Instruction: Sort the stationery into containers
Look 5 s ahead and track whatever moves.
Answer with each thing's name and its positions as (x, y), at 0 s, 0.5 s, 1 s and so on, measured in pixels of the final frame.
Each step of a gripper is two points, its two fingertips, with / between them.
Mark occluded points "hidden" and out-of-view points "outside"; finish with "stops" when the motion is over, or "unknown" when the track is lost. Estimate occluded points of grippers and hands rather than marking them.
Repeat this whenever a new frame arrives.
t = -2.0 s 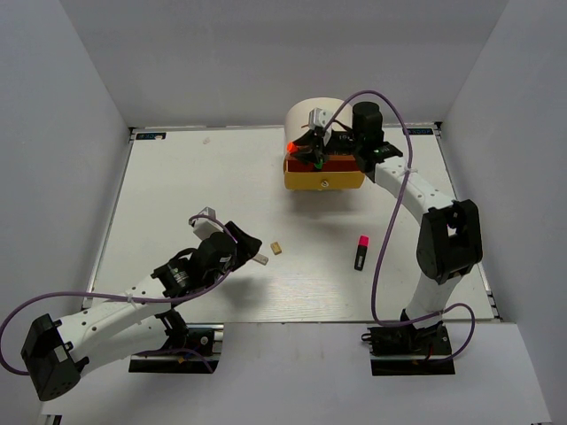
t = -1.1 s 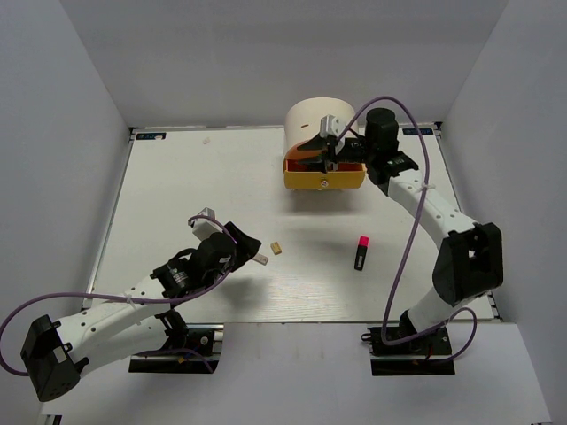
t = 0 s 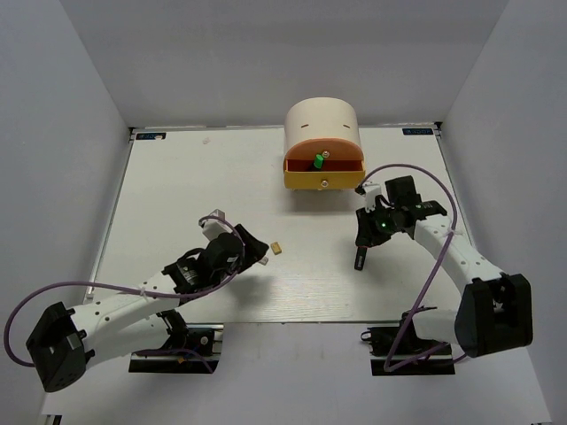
pink-capped highlighter: (361, 252) (361, 252) (361, 253) (355, 238) (335, 186) (319, 138) (315, 142) (313, 146) (312, 147) (311, 148) (308, 154)
robot's right gripper: (356, 244)/(360, 242) (356, 250)/(374, 249) (357, 245)/(371, 247) (354, 238)/(360, 237) (330, 178)/(334, 173) (312, 133)/(314, 125) (309, 143)/(309, 135) (307, 145)/(308, 138) (307, 146)/(307, 138) (306, 147)/(306, 140) (303, 153)/(303, 145)

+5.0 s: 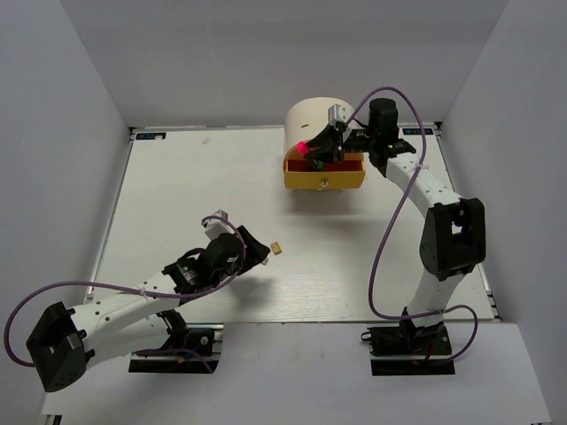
pink-capped highlighter: (308, 154) (307, 151) (303, 154) (303, 153) (312, 161) (309, 164) (304, 166) (304, 166) hidden hidden hidden
robot's right gripper: (303, 154)/(303, 147) (302, 151)/(302, 144) (296, 152)/(296, 145) (296, 151)/(297, 144) (305, 161)/(306, 154) (307, 166)/(309, 151) (312, 157)/(312, 157) (324, 181)/(324, 181) (333, 169)/(333, 169) (336, 167)/(336, 167) (334, 172)/(336, 169)

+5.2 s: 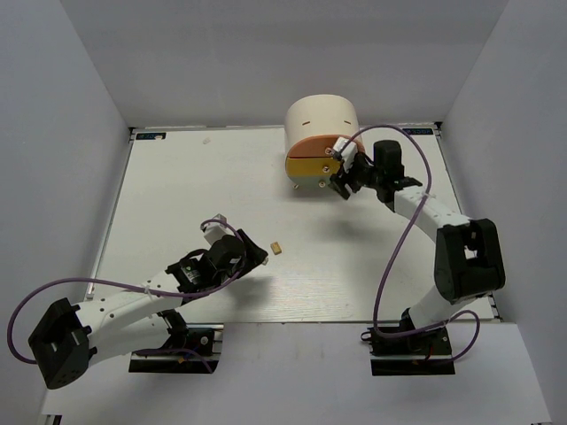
robot's right gripper: (328, 185)/(340, 166) (330, 206)/(335, 204) (319, 192)/(328, 198) (319, 178)/(325, 185) (323, 186)/(328, 193) (325, 178)/(329, 184) (325, 179)/(329, 185) (325, 178)/(328, 182) (327, 185)/(330, 189) (327, 195)/(334, 203) (331, 205)/(339, 215)

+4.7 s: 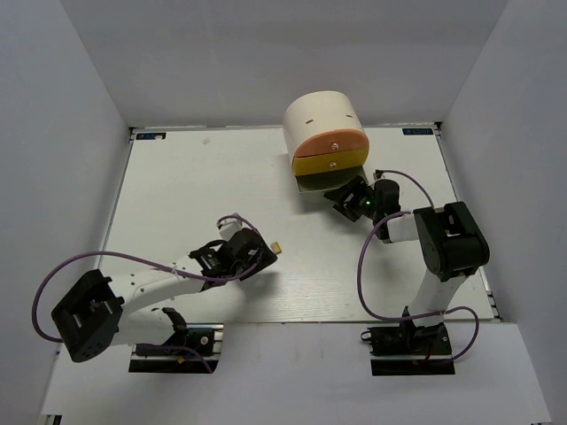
white eraser: hidden (260, 259) (260, 257) (262, 253) (279, 227) (306, 190) (317, 174) hidden hidden hidden hidden
robot's left gripper: (258, 266)/(275, 256) (251, 271)/(267, 252) (255, 263)/(265, 248) (255, 261)/(262, 251) (266, 244)/(269, 240) (306, 183)/(309, 180) (314, 171)/(317, 167) (311, 178)/(319, 168) (296, 185)/(296, 185) (235, 255)/(243, 244) (227, 268)/(236, 257)
robot's right gripper: (326, 194)/(335, 204) (335, 213)/(339, 216) (333, 222)/(335, 222) (334, 225)/(337, 223) (336, 218)/(340, 214) (348, 202)/(356, 196) (353, 199)/(363, 193) (352, 201)/(362, 195) (339, 226)/(340, 222) (299, 260)/(296, 236) (286, 262)/(285, 241)

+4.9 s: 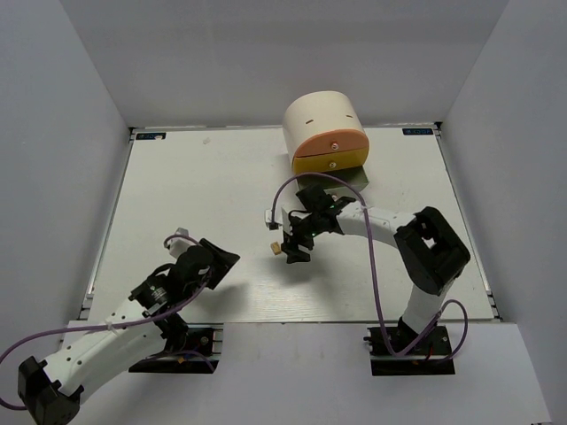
small tan eraser: (276, 248) hidden (277, 249) (296, 224) (311, 195) (315, 186) (316, 185) hidden hidden hidden hidden
robot's right gripper: (286, 262)/(285, 241) (277, 255)/(275, 234) (276, 250)/(275, 245) (291, 220)/(293, 211) (314, 194)/(320, 188) (315, 186)/(321, 182) (314, 184)/(323, 179) (318, 177)/(319, 177) (317, 207)/(317, 207) (328, 194)/(328, 194) (326, 184)/(326, 183)

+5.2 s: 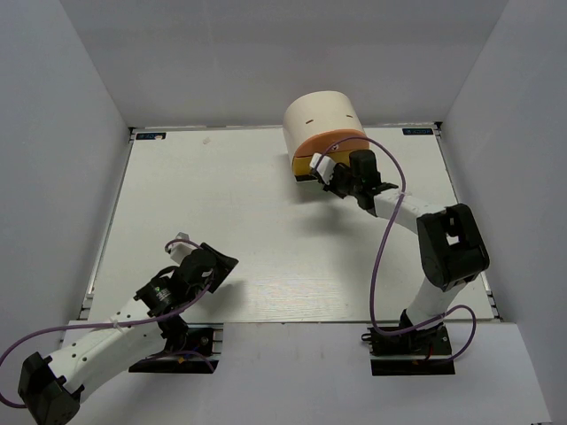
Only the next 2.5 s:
robot's left gripper: (226, 272)/(236, 260) (226, 273)/(235, 261) (226, 275)/(236, 263) (226, 276)/(237, 264) (235, 268)/(245, 258) (262, 230)/(282, 226)
robot's right gripper: (325, 182)/(325, 181) (324, 185)/(324, 183) (323, 182)/(324, 179) (323, 181)/(324, 177) (318, 198)/(327, 175) (333, 172)/(357, 160)

